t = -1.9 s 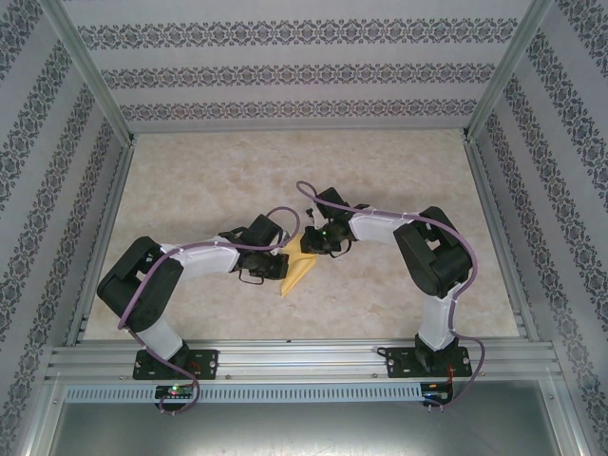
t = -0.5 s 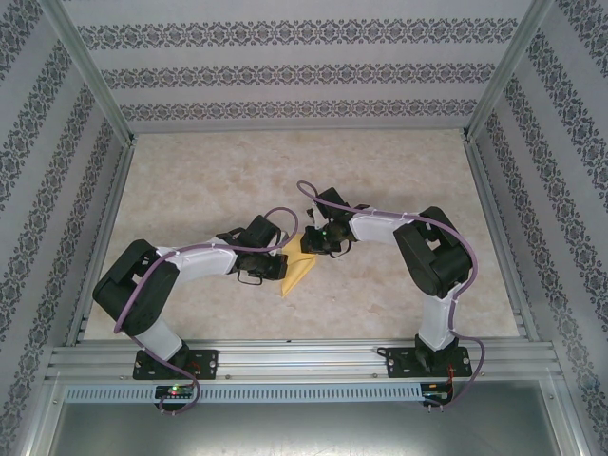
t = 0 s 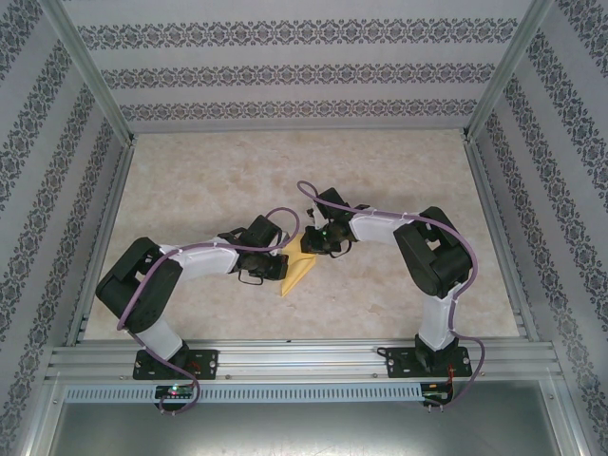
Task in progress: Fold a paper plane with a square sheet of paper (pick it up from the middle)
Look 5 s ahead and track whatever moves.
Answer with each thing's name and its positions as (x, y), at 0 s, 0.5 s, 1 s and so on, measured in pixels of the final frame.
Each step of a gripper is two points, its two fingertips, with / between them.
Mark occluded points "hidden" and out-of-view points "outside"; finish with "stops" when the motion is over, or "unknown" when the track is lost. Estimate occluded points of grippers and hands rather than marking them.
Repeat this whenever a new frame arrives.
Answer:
robot's right gripper: (304, 251)/(307, 251) (303, 251)/(306, 251) (303, 251)/(306, 251) (303, 251)/(307, 251) (309, 249)/(314, 250) (302, 274)/(302, 274) (292, 276)/(292, 277) (292, 273)/(292, 273) (294, 280)/(294, 280) (299, 267)/(299, 267) (303, 271)/(304, 271)

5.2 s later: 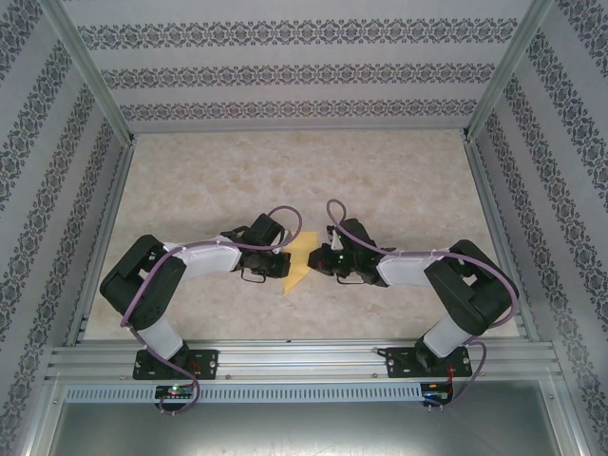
robot's right gripper: (308, 263)/(308, 263) (314, 265)/(314, 265) (312, 261)/(313, 261) (302, 255)/(302, 255) (300, 263)/(300, 264) (297, 244)/(298, 245) (302, 252)/(303, 252) stops

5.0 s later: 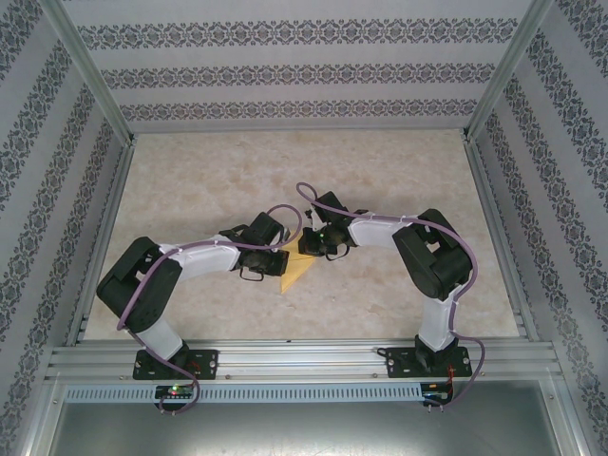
robot's right gripper: (301, 252)/(302, 252) (301, 252)/(302, 252) (302, 248)/(302, 248) (303, 272)/(303, 272) (285, 283)/(286, 283) (284, 285)/(284, 286) (279, 285)/(280, 286) (282, 286)/(282, 287) (291, 280)/(291, 280) (289, 278)/(289, 278) (294, 274)/(294, 274)

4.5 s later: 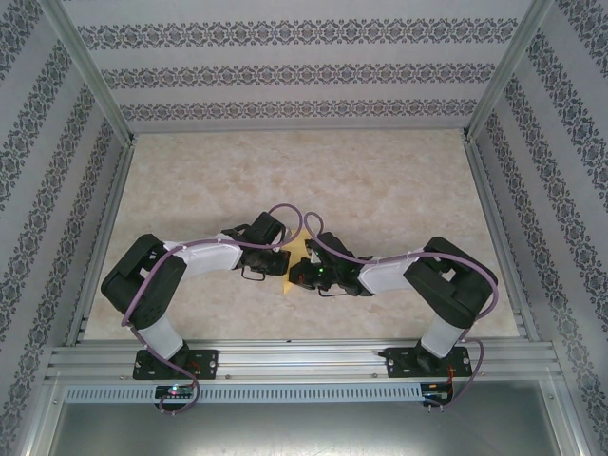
robot's left gripper: (284, 268)/(285, 269) (284, 269)/(285, 269) (284, 269)/(285, 269) (284, 269)/(285, 269) (285, 269)/(285, 269) (285, 269)/(285, 269) (285, 268)/(285, 269) (267, 264)/(278, 266) (292, 265)/(297, 265) (290, 284)/(292, 284) (290, 284)/(292, 284)
robot's right gripper: (289, 278)/(289, 278) (294, 273)/(294, 273) (299, 268)/(299, 268) (304, 258)/(305, 258) (305, 253)/(306, 253) (308, 254)/(308, 254) (299, 245)/(299, 245) (298, 250)/(299, 250) stops

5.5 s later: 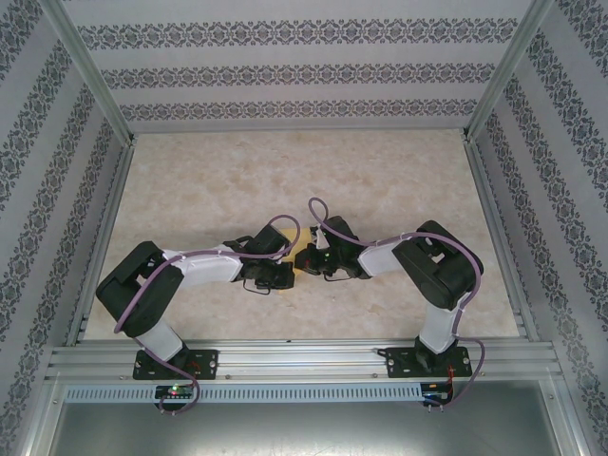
robot's left gripper: (289, 284)/(291, 285) (274, 297)/(276, 297) (284, 277)/(287, 277) (285, 282)/(287, 282) (283, 277)/(287, 277) (278, 262)/(281, 261) (276, 266)/(278, 265) (273, 263)/(280, 263) (276, 275)/(291, 278) (277, 275)/(291, 278) (277, 278)/(288, 281)
robot's right gripper: (295, 265)/(295, 265) (295, 265)/(295, 265) (295, 264)/(295, 265) (304, 257)/(305, 257) (315, 239)/(320, 242) (305, 255)/(313, 260) (302, 257)/(311, 262) (293, 250)/(300, 255) stops

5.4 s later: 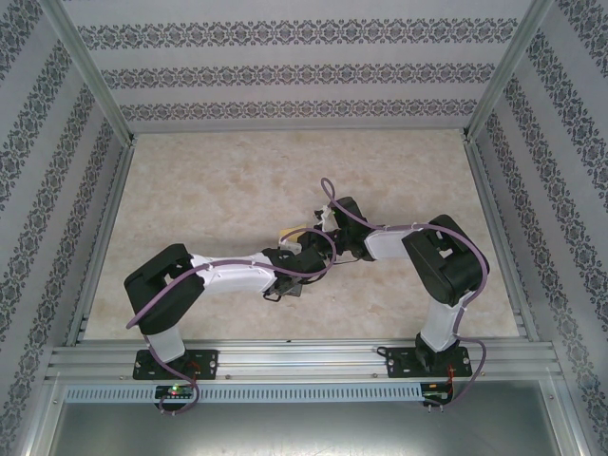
robot's right gripper: (294, 249)/(298, 251) (298, 246)/(302, 249) (304, 245)/(308, 247) (286, 254)/(288, 255) (284, 256)/(286, 256) (286, 254)/(287, 255) (280, 252)/(282, 253) (284, 253)/(286, 254) (286, 253)/(287, 254) (286, 253)/(288, 254) (278, 249)/(280, 249)

